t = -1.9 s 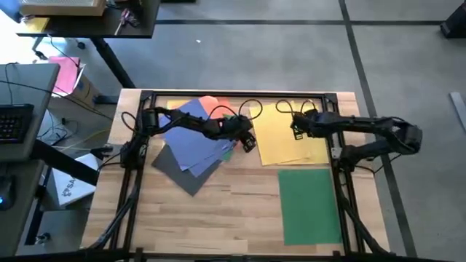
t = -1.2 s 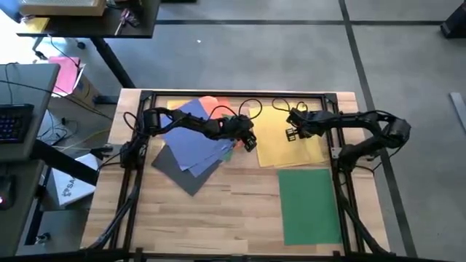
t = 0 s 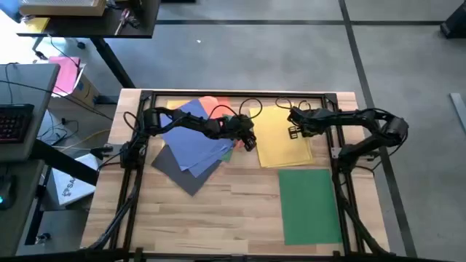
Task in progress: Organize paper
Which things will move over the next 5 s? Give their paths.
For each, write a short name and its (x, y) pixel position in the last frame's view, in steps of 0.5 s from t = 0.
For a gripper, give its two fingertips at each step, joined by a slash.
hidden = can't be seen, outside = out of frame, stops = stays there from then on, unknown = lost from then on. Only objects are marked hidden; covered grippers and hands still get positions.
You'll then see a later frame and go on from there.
left gripper: (253, 133)/(252, 136) (254, 133)/(253, 136) (250, 129)/(252, 143) (253, 140)/(254, 146) (253, 143)/(254, 148) (252, 148)/(252, 154) (253, 151)/(253, 156) (252, 152)/(254, 157) (247, 146)/(248, 155) (243, 153)/(243, 160) (234, 156)/(233, 163)
right gripper: (293, 125)/(293, 130) (291, 127)/(292, 131) (296, 132)/(297, 136) (294, 139)/(295, 143) (291, 143)/(292, 147) (290, 147)/(291, 152) (289, 150)/(290, 154) (288, 148)/(288, 152) (280, 144)/(282, 148) (288, 143)/(289, 148) (291, 142)/(292, 146)

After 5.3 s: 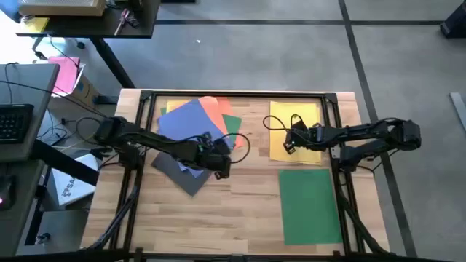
blue paper sheet: (193, 134) (193, 134) (194, 133) (198, 131) (199, 132) (199, 132) (199, 131) (200, 130) (201, 131) (202, 133) (203, 135)
dark gray paper sheet: (188, 160) (188, 160) (189, 159) (194, 156) (198, 156) stops
green paper sheet: (202, 134) (202, 134) (203, 133) (208, 132) (210, 133) stops
left gripper: (227, 159)/(226, 164) (196, 167)/(194, 172) (187, 162)/(185, 166) (191, 160)/(189, 164) (194, 161)/(192, 166) stops
right gripper: (291, 142)/(293, 146) (261, 139)/(265, 142) (228, 129)/(227, 138) (224, 138)/(225, 145) (222, 141)/(223, 150) (219, 145)/(221, 155) (218, 148)/(219, 158) (216, 150)/(218, 160) (216, 151)/(219, 161) (219, 149)/(222, 161) (221, 148)/(226, 160)

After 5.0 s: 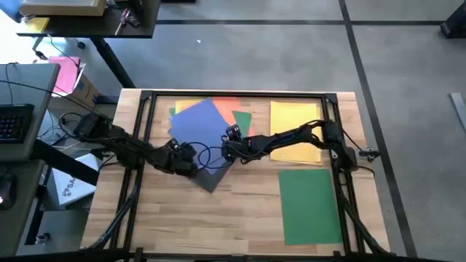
blue paper sheet: (203, 135) (203, 135) (204, 135) (206, 136) (206, 135) (208, 137) (209, 138) (211, 138) (215, 140) (221, 143) (222, 143)
blue paper sheet: (205, 137) (205, 137) (206, 137) (205, 138) (205, 138) (205, 138) (205, 139) (206, 139) (210, 141) (216, 144) (217, 145)
dark gray paper sheet: (202, 156) (202, 156) (201, 156) (198, 158) (198, 158) (198, 158) (199, 158) (199, 158) (202, 160) (207, 163) (207, 164)
orange paper sheet: (210, 129) (210, 129) (211, 129) (212, 130) (212, 130) (212, 130) (212, 130) (213, 130) (218, 132) (224, 135) (225, 136)
orange paper sheet: (222, 125) (222, 125) (223, 125) (223, 127) (223, 127) (223, 127) (223, 127) (224, 127) (229, 129) (235, 132) (236, 132)
green paper sheet: (211, 133) (211, 133) (212, 133) (212, 135) (212, 135) (212, 135) (212, 135) (213, 135) (217, 137) (224, 140) (224, 140)
yellow paper sheet: (198, 130) (198, 130) (199, 130) (200, 131) (200, 131) (200, 131) (200, 131) (201, 131) (205, 132) (212, 135) (212, 135)
left gripper: (197, 162)/(194, 167) (197, 162)/(194, 167) (197, 163)/(194, 167) (197, 164)/(194, 168) (197, 164)/(194, 168) (197, 164)/(195, 168) (200, 165)/(198, 169) (201, 160)/(199, 165) (202, 154)/(200, 158) (205, 156)/(203, 160) (205, 157)/(203, 161)
right gripper: (221, 148)/(226, 160) (222, 147)/(227, 162) (222, 149)/(227, 164) (218, 156)/(221, 166) (216, 155)/(217, 164) (217, 158)/(218, 167) (215, 162)/(218, 172) (211, 166)/(215, 177) (207, 168)/(212, 180) stops

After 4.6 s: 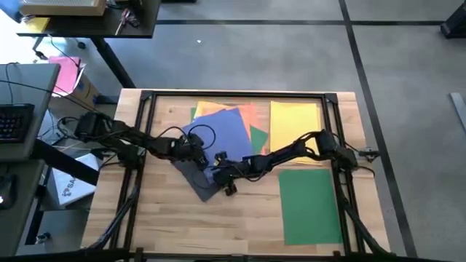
blue paper sheet: (221, 143) (222, 143) (224, 145) (224, 145) (223, 142) (230, 151) (239, 169) (235, 180) (232, 191) (213, 203) (181, 204)
blue paper sheet: (216, 144) (217, 145) (218, 146) (218, 146) (217, 146) (214, 147) (212, 146) (209, 141) (206, 135) stops
dark gray paper sheet: (207, 163) (208, 164) (208, 165) (208, 165) (207, 166) (205, 166) (203, 164) (199, 158) (194, 152) stops
orange paper sheet: (224, 135) (225, 136) (225, 137) (225, 137) (224, 137) (222, 137) (220, 137) (218, 133) (215, 129) stops
orange paper sheet: (235, 132) (236, 132) (236, 133) (236, 133) (235, 133) (234, 133) (232, 132) (229, 129) (226, 127) stops
green paper sheet: (224, 140) (224, 140) (224, 141) (224, 141) (223, 141) (221, 141) (220, 140) (217, 137) (213, 133) stops
yellow paper sheet: (212, 135) (213, 135) (213, 136) (213, 136) (211, 136) (210, 136) (209, 135) (206, 131) (203, 128) stops
left gripper: (205, 156)/(203, 160) (205, 157)/(203, 162) (206, 159)/(204, 163) (206, 159)/(204, 163) (205, 159)/(202, 163) (207, 160)/(204, 165) (212, 158)/(208, 166) (210, 152)/(206, 160) (208, 146)/(204, 154) (202, 158)/(198, 162) (192, 170)/(188, 173)
right gripper: (207, 168)/(213, 182) (208, 169)/(212, 180) (210, 173)/(215, 181) (214, 172)/(217, 178) (219, 164)/(220, 168) (231, 169)/(232, 172) (243, 188)/(244, 191) (239, 199)/(239, 201) (234, 209)/(235, 212) (197, 213)/(197, 216) (183, 223)/(185, 226)

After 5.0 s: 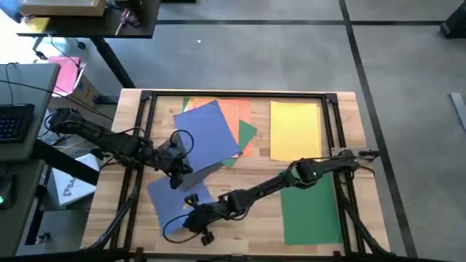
blue paper sheet: (181, 204) (180, 210) (183, 216) (183, 217) (178, 219) (175, 217) (170, 202) (171, 206) stops
left gripper: (192, 170)/(188, 173) (189, 180)/(182, 186) (180, 186)/(174, 206) (175, 191)/(172, 209) (173, 189)/(170, 202) (178, 190)/(174, 196) (172, 178)/(168, 182) (172, 183)/(168, 187) (172, 185)/(168, 189) (172, 181)/(169, 186) (182, 175)/(180, 184)
right gripper: (183, 223)/(185, 226) (182, 222)/(186, 234) (198, 207)/(199, 216) (197, 201)/(199, 214) (193, 194)/(196, 217) (205, 209)/(208, 227) (219, 210)/(221, 228) (224, 211)/(226, 229) (224, 211)/(226, 229) (213, 198)/(216, 215) (212, 158)/(213, 171)

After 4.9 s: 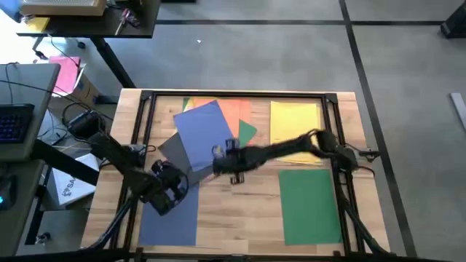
blue paper sheet: (206, 135) (209, 135) (212, 135) (215, 136) (216, 137) (213, 143) (203, 159) (194, 175) (191, 190) (191, 195) (187, 200)
dark gray paper sheet: (194, 152) (198, 153) (203, 154) (205, 156) stops
orange paper sheet: (226, 127) (228, 127) (230, 127) (233, 128) stops
green paper sheet: (213, 133) (217, 133) (220, 133) (222, 135) stops
left gripper: (180, 178)/(178, 186) (190, 167)/(189, 173) (201, 156)/(199, 160) (203, 157)/(201, 161) (204, 158)/(202, 162) (203, 160)/(200, 164) (200, 165)/(194, 170) (196, 171)/(188, 175) (192, 178)/(183, 184) (188, 187)/(179, 192) (172, 195)/(167, 203)
right gripper: (213, 157)/(213, 171) (210, 159)/(213, 173) (208, 162)/(213, 175) (207, 167)/(212, 180) (206, 172)/(210, 180) (203, 177)/(205, 181) (195, 187)/(197, 191) (187, 197)/(188, 201) (181, 204)/(182, 208) (180, 209)/(184, 222) (194, 194)/(199, 212)

